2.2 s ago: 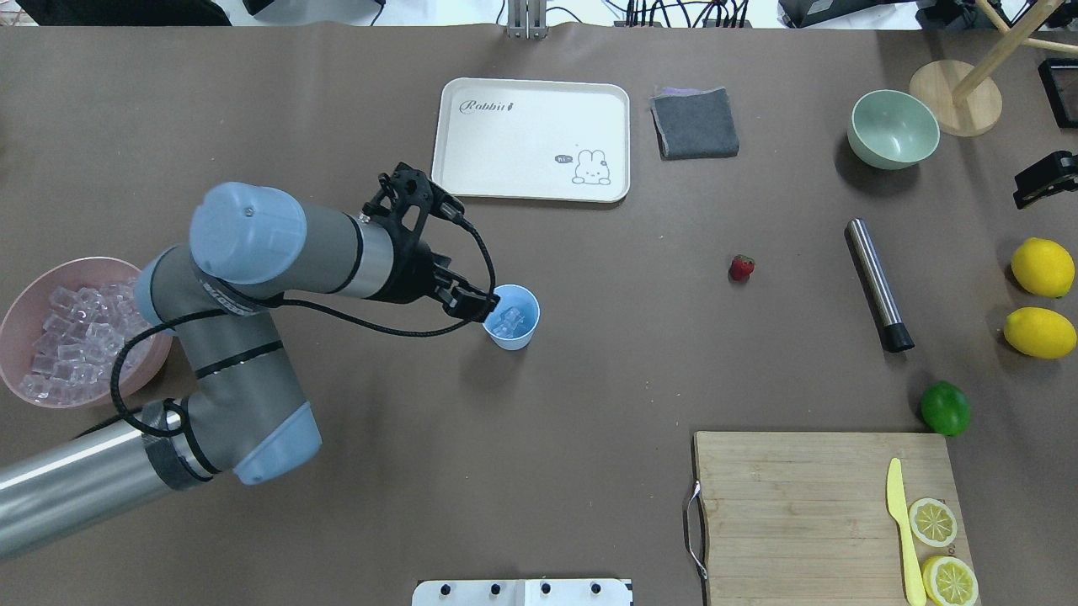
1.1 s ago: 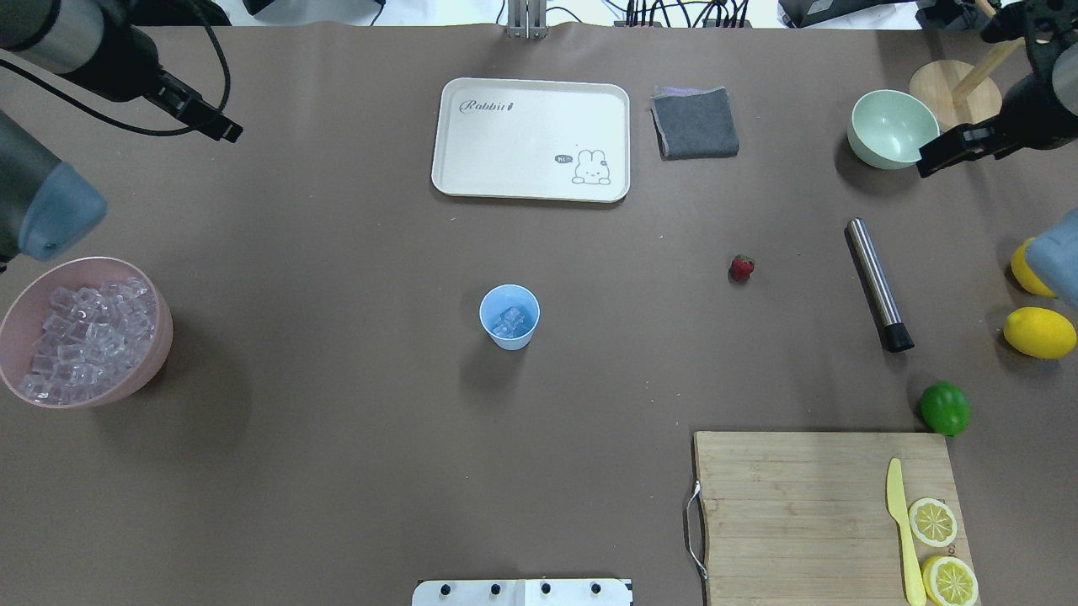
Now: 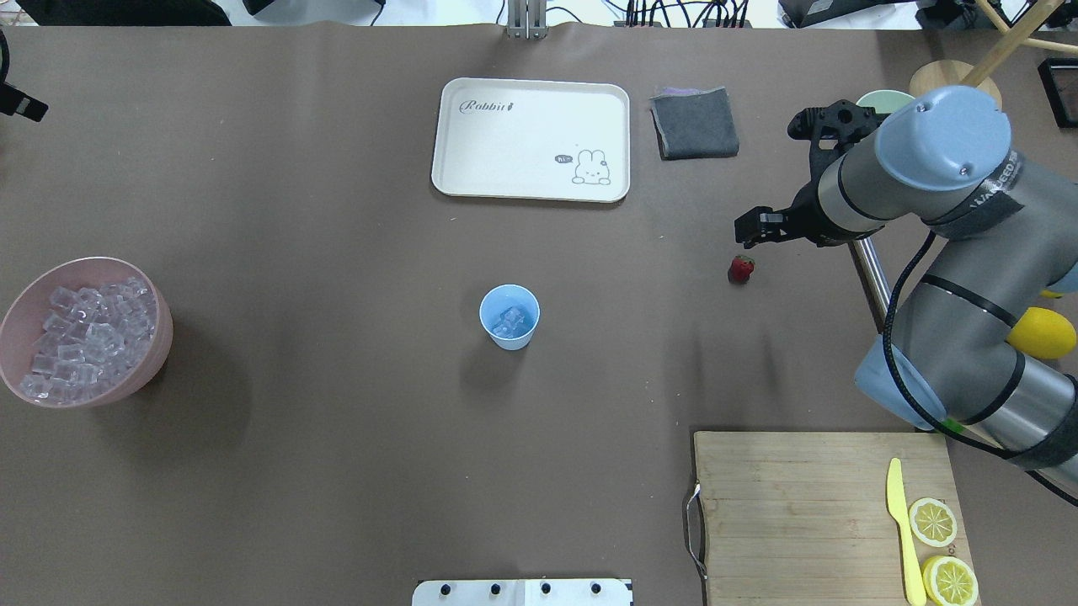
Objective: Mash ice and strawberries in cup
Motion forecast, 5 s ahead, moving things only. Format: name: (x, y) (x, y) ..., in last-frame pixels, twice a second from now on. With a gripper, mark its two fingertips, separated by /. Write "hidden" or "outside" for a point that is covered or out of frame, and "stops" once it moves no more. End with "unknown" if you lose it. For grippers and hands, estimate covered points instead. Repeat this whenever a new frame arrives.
red strawberry: (741, 268) (741, 268) (741, 268) (741, 268) (741, 268) (740, 260) (737, 248) (716, 226) (674, 210) (635, 215) hidden
robot's left gripper: outside/(41, 110) outside/(24, 119) outside/(22, 119) outside/(23, 118) outside/(23, 115) outside/(23, 116) outside/(24, 116) outside/(22, 120) outside/(27, 132) outside/(31, 139) outside/(32, 139)
robot's right gripper: (747, 242)/(814, 240) (742, 259)/(808, 260) (736, 255)/(799, 258) (720, 251)/(779, 256) (715, 261)/(770, 266) (725, 263)/(756, 266) (726, 254)/(747, 256) (710, 219)/(731, 221) (663, 203)/(685, 204) (592, 221)/(616, 221) (551, 255)/(575, 253)

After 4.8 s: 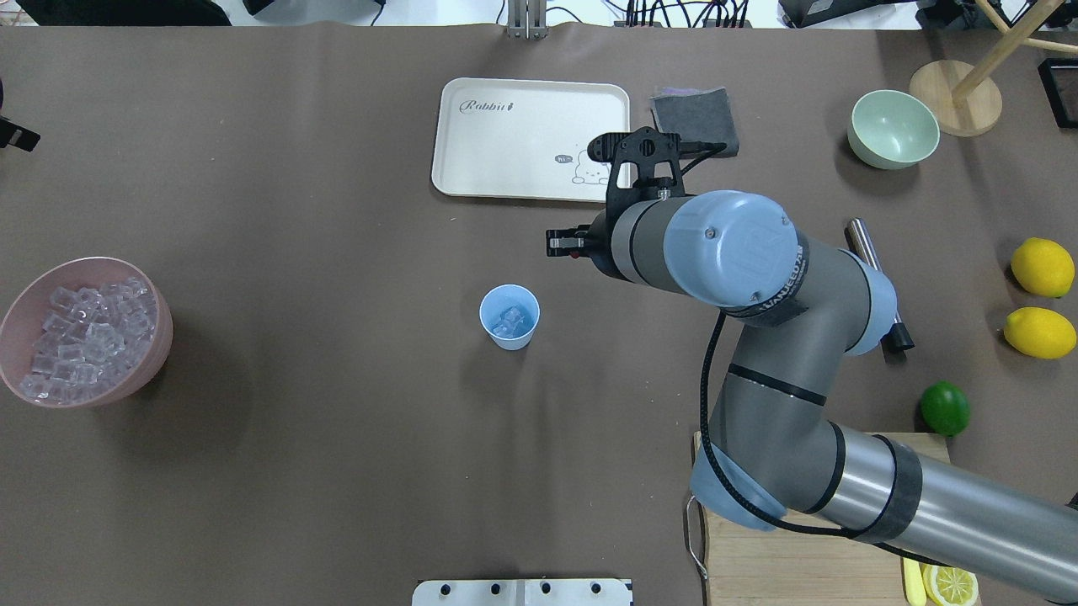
robot's left gripper: outside/(32, 139) outside/(30, 141) outside/(27, 146) outside/(28, 147) outside/(28, 147) outside/(27, 147) outside/(24, 145) outside/(22, 143) outside/(20, 142) outside/(7, 132) outside
robot's right gripper: (564, 241)/(588, 239) (528, 279)/(552, 276) (507, 299)/(531, 295) (494, 297)/(517, 292) (489, 291)/(522, 284) (482, 276)/(546, 262) (573, 227)/(635, 216) (698, 174)/(758, 170) (797, 141)/(862, 146) (822, 147)/(889, 155) (806, 171)/(871, 175)

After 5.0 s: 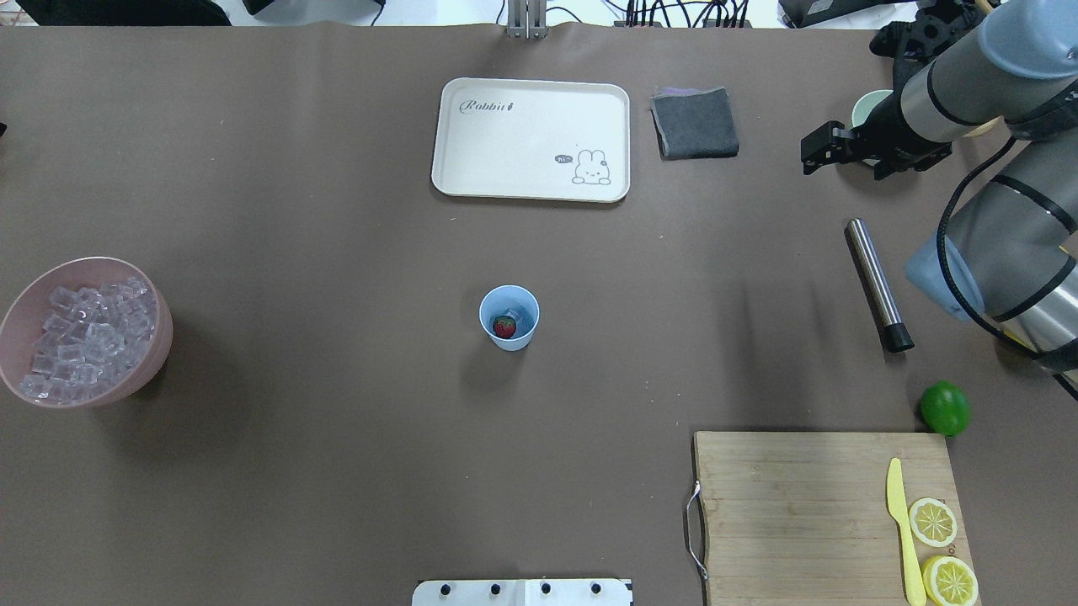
steel muddler with black tip: (879, 284) (879, 284) (879, 284) (879, 284) (879, 284) (879, 284) (879, 284) (878, 284) (873, 273) (869, 237) (855, 175)
robot's left gripper: outside outside outside outside/(4, 125) outside/(4, 121) outside/(4, 123) outside/(4, 123) outside/(7, 120) outside/(8, 119) outside/(14, 113) outside/(19, 112)
robot's right gripper: (808, 168)/(873, 173) (796, 181)/(861, 186) (826, 181)/(890, 185) (846, 203)/(908, 211) (844, 227)/(902, 229) (837, 242)/(886, 241) (842, 248)/(883, 246) (845, 250)/(881, 248) (849, 245)/(867, 244) (848, 201)/(865, 200) (833, 134)/(852, 131)

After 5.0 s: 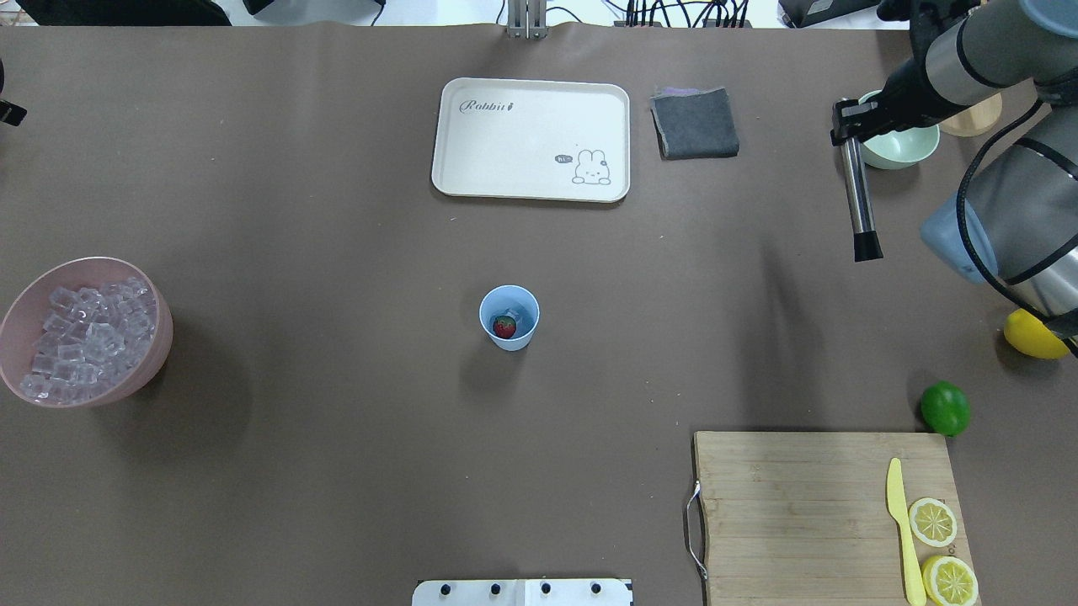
steel muddler with black tip: (857, 180) (821, 116) (765, 79) (679, 84) (626, 110) (614, 153) (590, 184) (562, 211) (541, 234) (535, 245) (530, 257)
robot's right gripper: (834, 139)/(853, 136) (800, 70)/(820, 67) (748, 18)/(770, 16) (665, 30)/(689, 30) (622, 62)/(647, 63) (610, 118)/(636, 119) (585, 148)/(611, 149) (542, 181)/(567, 181) (526, 208)/(551, 207) (520, 223)/(545, 221) (515, 235)/(540, 233)

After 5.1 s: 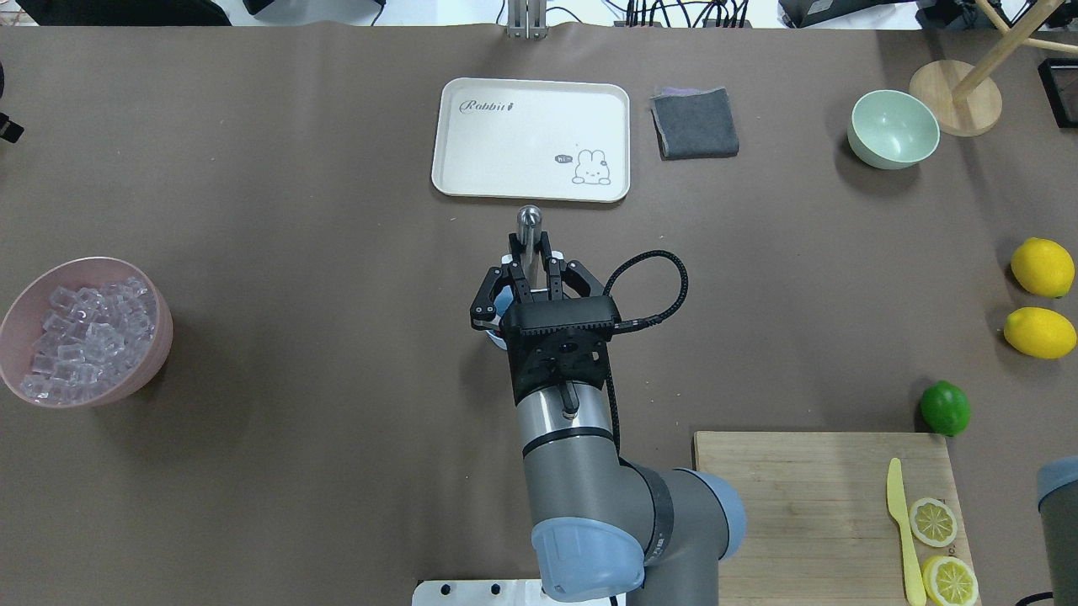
steel muddler with black tip: (529, 259) (518, 263) (514, 266) (512, 269) (509, 269) (505, 269) (504, 263) (505, 241) (505, 231) (505, 240) (505, 250)
robot's left gripper: outside/(15, 131) outside/(14, 133) outside/(13, 135) outside/(15, 138) outside/(22, 140) outside/(23, 141) outside/(24, 144) outside/(25, 144) outside/(25, 144) outside/(30, 145) outside/(37, 148)
robot's right gripper: (514, 237)/(539, 235) (501, 239)/(526, 237) (497, 243)/(522, 240) (497, 246)/(521, 244) (494, 246)/(518, 244) (490, 243)/(514, 241) (490, 241)/(513, 238) (489, 205)/(513, 202) (489, 201)/(513, 198) (490, 213)/(514, 209) (489, 223)/(512, 219)

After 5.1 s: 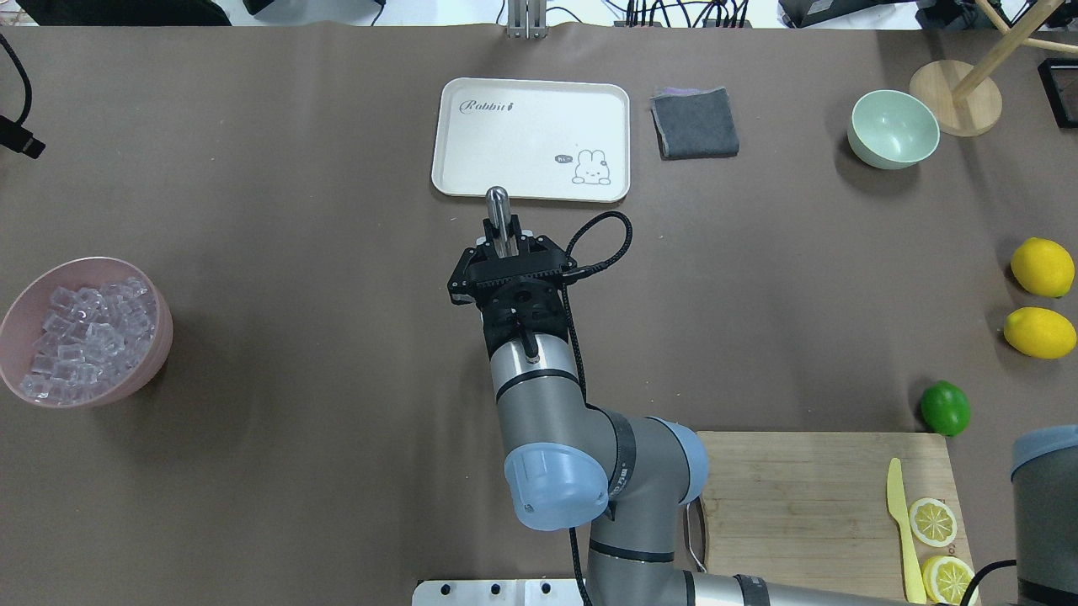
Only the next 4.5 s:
steel muddler with black tip: (505, 253) (521, 224) (545, 191) (683, 126) (810, 151) (858, 198) (871, 231) (872, 255) (870, 267) (867, 268)
robot's left gripper: outside/(38, 148) outside/(44, 150) outside/(48, 143) outside/(53, 121) (4, 71)/(63, 107) (18, 71)/(76, 107) (11, 51)/(73, 91) stops
robot's right gripper: (489, 224)/(511, 220) (488, 213)/(511, 209) (534, 137)/(558, 132) (668, 71)/(689, 67) (800, 108)/(818, 108) (850, 158)/(867, 159) (847, 201)/(864, 199) (846, 226)/(863, 224) (844, 229)/(870, 226) (858, 195)/(914, 194)

